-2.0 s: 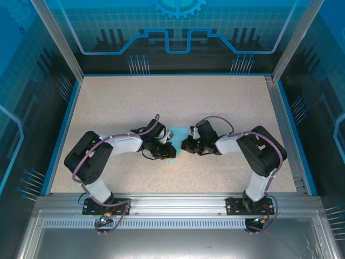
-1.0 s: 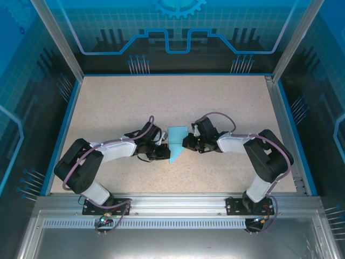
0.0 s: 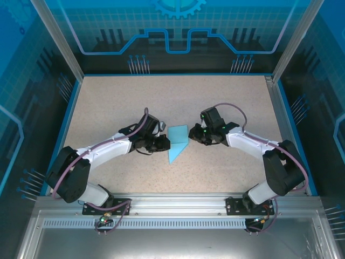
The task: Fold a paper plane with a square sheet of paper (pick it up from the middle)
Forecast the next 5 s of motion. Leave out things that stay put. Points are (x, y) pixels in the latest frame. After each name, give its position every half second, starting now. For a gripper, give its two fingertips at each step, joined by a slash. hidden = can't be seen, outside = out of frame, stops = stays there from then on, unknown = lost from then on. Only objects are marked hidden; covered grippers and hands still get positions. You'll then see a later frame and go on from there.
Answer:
robot's left gripper: (168, 147)/(169, 147) (170, 140)/(172, 139) (174, 138)/(176, 137) (175, 146)/(178, 145) (173, 147)/(177, 146) (172, 153)/(181, 153) (171, 153)/(180, 154) (170, 153)/(178, 154) (169, 153)/(176, 154) (170, 153)/(178, 154) (167, 154)/(175, 155)
robot's right gripper: (190, 136)/(192, 137) (193, 130)/(196, 131) (190, 138)/(194, 140) (186, 138)/(191, 142) (181, 134)/(186, 137) (179, 132)/(182, 134) stops

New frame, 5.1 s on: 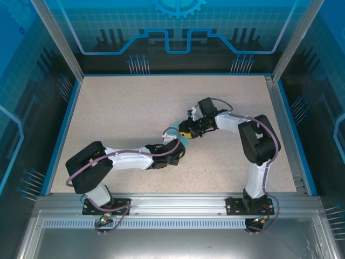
robot's right gripper: (178, 133)/(181, 135) (179, 132)/(180, 132) (179, 131)/(179, 132) (179, 132)/(179, 132) (180, 129)/(183, 131) (187, 130)/(192, 134) (180, 139)/(182, 140) (174, 143)/(175, 143) stops

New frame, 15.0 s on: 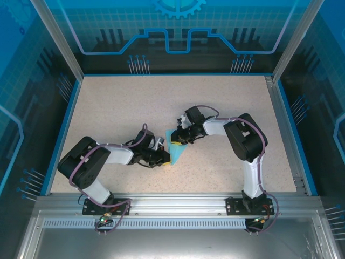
robot's left gripper: (172, 162)/(172, 162) (172, 163)/(173, 163) (169, 159)/(171, 157) (174, 153)/(176, 151) (174, 159)/(177, 157) (175, 161)/(177, 160) (174, 167)/(175, 166) (166, 156)/(169, 155) (174, 150)/(176, 149) (174, 154)/(175, 154) (172, 156)/(172, 156)

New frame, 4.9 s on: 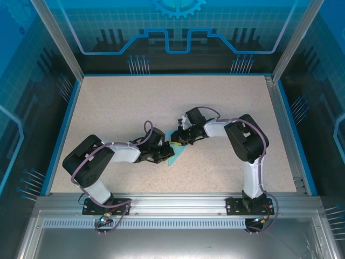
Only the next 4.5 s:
robot's left gripper: (173, 155)/(173, 155) (170, 157)/(170, 157) (170, 157)/(170, 157) (170, 158)/(170, 158) (169, 158)/(170, 158) (169, 158)/(170, 158) (168, 159)/(168, 159) (173, 149)/(174, 148) (172, 154)/(173, 153) (169, 158)/(171, 158)
robot's right gripper: (171, 142)/(172, 143) (171, 140)/(171, 140) (172, 146)/(172, 146) (179, 134)/(179, 134) (186, 124)/(186, 124) (172, 138)/(172, 138) (174, 144)/(174, 144) stops

